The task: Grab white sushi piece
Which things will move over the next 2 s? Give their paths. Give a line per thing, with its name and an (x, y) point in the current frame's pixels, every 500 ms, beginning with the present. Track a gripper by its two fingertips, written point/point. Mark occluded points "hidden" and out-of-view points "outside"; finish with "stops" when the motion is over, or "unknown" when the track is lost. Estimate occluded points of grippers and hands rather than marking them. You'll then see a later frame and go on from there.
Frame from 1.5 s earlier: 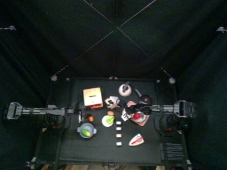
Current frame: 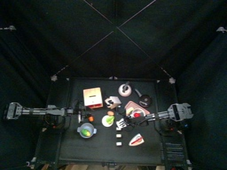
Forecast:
robot's right gripper: (119, 123)/(123, 120) (115, 123)/(122, 119) stops

